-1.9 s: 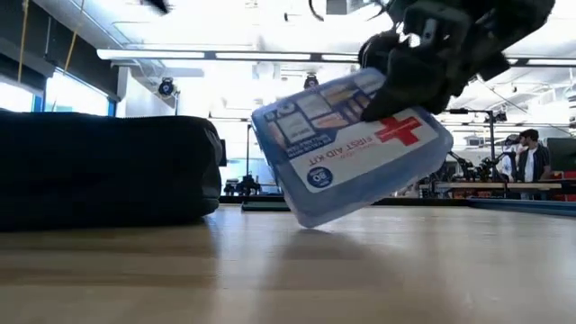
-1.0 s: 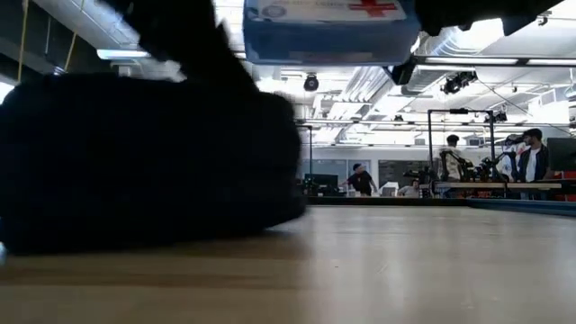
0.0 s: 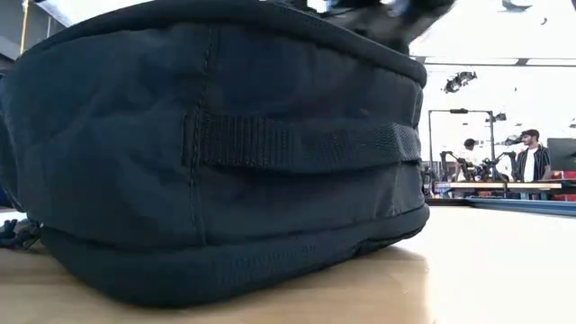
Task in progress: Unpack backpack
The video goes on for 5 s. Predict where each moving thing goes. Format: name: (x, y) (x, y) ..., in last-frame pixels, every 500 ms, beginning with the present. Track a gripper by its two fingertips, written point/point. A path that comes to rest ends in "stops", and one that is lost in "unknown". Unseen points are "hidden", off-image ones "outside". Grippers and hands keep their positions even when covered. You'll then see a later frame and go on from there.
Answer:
dark navy backpack: (214, 151) (232, 157) (236, 158) (235, 157) (231, 148) (246, 144) (256, 144) (252, 145) (247, 140) (244, 124) (243, 120)
right gripper: (288, 59)/(301, 81) (262, 111)/(279, 119) (256, 91)/(275, 95) (261, 117)/(279, 117) outside (292, 95)/(311, 95) (298, 103)/(313, 103) (308, 106)/(322, 106) (315, 103)/(328, 103) outside outside

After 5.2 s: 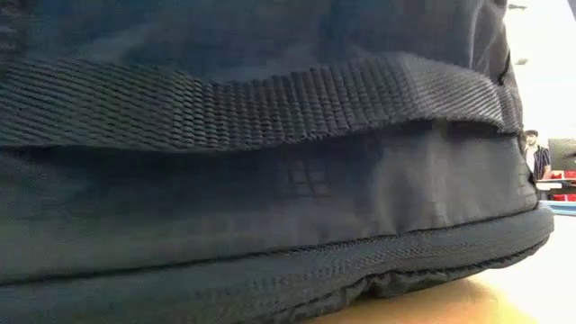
dark navy backpack: (243, 121) (246, 123) (221, 146) (172, 161) (127, 166) (115, 167) (115, 167) (115, 167) (115, 167) (115, 167) (125, 169)
teal smartphone: hidden hidden hidden hidden (273, 206) (273, 206) (278, 207) (300, 211) (352, 224) (356, 229) (365, 230)
left gripper: outside outside (167, 126)/(176, 121) (125, 134)/(134, 131) (100, 128)/(109, 125) (141, 72)/(147, 66) (170, 48)/(178, 35) (173, 61)/(183, 49) (187, 55)/(195, 41) (264, 81)/(275, 68) (302, 181)/(310, 173)
right gripper: outside outside (315, 184)/(322, 184) (321, 202)/(327, 200) (353, 203)/(359, 202) (325, 177)/(324, 157) (296, 190)/(279, 132) (332, 210)/(310, 144) (429, 214)/(404, 130) (482, 140)/(473, 134) outside

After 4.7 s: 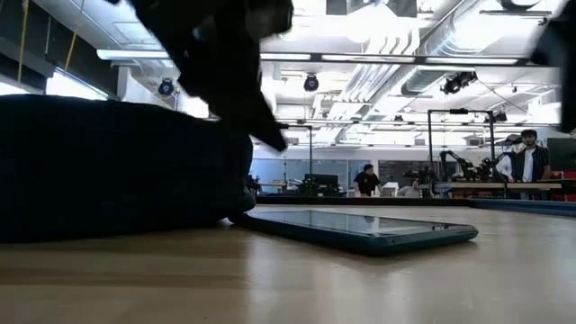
dark navy backpack: (115, 167) (133, 171) (162, 169) (167, 169) (170, 169) (168, 167) (167, 169) (170, 171) (172, 171) (162, 171) (160, 173)
teal smartphone: (356, 229) (373, 230) (434, 236) (443, 237) (451, 237) (440, 236) (435, 236) (442, 235) (432, 234) (362, 231) (378, 231)
left gripper: (280, 151)/(287, 145) (321, 206)/(329, 198) (358, 141)/(365, 135) (351, 203)/(360, 197) (364, 224)/(373, 217) (366, 197)/(372, 190) (344, 208)/(352, 201) (352, 226)/(362, 219) (383, 229)/(392, 221) (290, 191)/(300, 183) (266, 221)/(272, 216)
right gripper: (574, 144)/(567, 129) outside outside outside outside outside (574, 212)/(574, 180) (548, 220)/(528, 190) (495, 221)/(468, 193) (484, 228)/(456, 192) (472, 222)/(441, 186)

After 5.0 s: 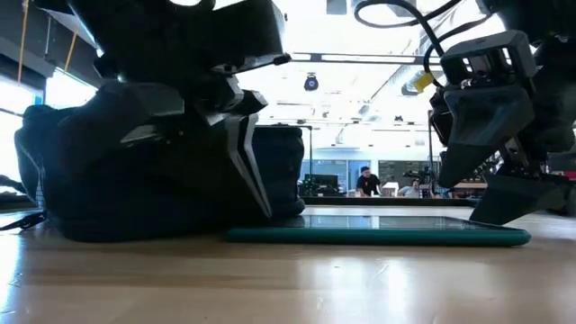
teal smartphone: (378, 231) (361, 232) (347, 232) (351, 231) (374, 217) (408, 175) (381, 148) (313, 130) (246, 112) (229, 121) (227, 135)
left gripper: (266, 221)/(272, 216) (290, 211)/(297, 206) (276, 206)/(284, 200) (158, 221)/(169, 217) (215, 232)/(224, 227) (214, 188)/(225, 183) (173, 162)/(184, 157) (105, 148)/(114, 143) (36, 133)/(45, 129) (23, 123)/(32, 118) (23, 116)/(31, 110)
right gripper: (472, 222)/(441, 186) (456, 222)/(427, 186) (443, 221)/(416, 185) (442, 222)/(416, 185) (442, 217)/(420, 180) (444, 176)/(430, 157) (402, 153)/(390, 141) (330, 141)/(317, 128) (257, 128)/(243, 116) (244, 131)/(227, 115) (246, 132)/(229, 117)

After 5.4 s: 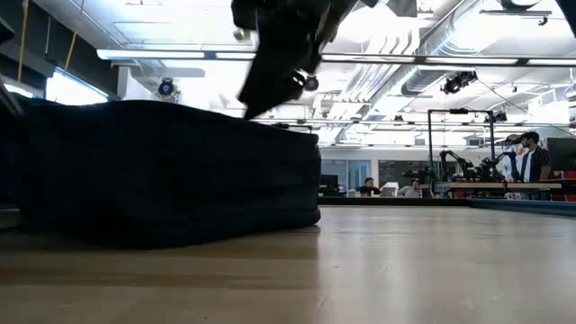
dark navy backpack: (155, 173) (155, 174) (155, 175) (167, 177) (240, 178) (342, 179) (378, 181) (387, 178) (387, 172) stops
left gripper: (15, 117)/(23, 112) (16, 117)/(24, 112) (17, 117)/(25, 112) (18, 117)/(25, 112) outside outside (207, 106)/(211, 102) (229, 72)/(232, 68) (226, 75)/(229, 71) (225, 78)/(228, 75) (223, 80)/(225, 77)
right gripper: (249, 119)/(244, 117) (244, 128)/(237, 121) (239, 137)/(229, 125) (300, 163)/(290, 150) (457, 186)/(448, 177) (549, 177)/(540, 168) (544, 182)/(536, 173) (543, 187)/(531, 178) outside (356, 126)/(342, 112) (336, 138)/(323, 122)

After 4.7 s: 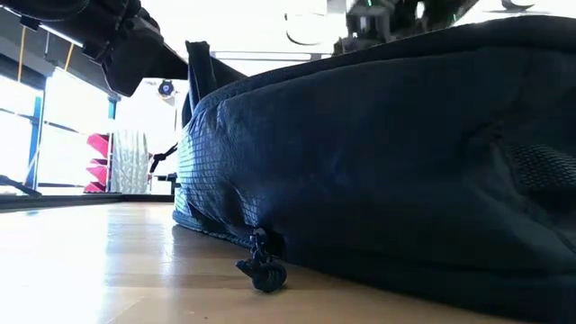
dark navy backpack: (387, 169) (387, 169) (347, 164) (384, 160) (414, 157) (414, 154) (414, 157) (403, 156) (361, 152) (369, 157) (373, 160)
left gripper: (225, 79)/(228, 76) (221, 81)/(224, 77) (216, 40)/(220, 36) (202, 73)/(207, 69) (210, 82)/(215, 77) (297, 12)/(303, 7) (328, 15)/(334, 10) (291, 67)/(297, 60) (249, 93)/(257, 86) (258, 63)/(267, 49) (264, 45)/(273, 27)
right gripper: (356, 126)/(342, 112) (324, 146)/(310, 128) (301, 40)/(293, 29) outside outside outside outside outside outside outside outside

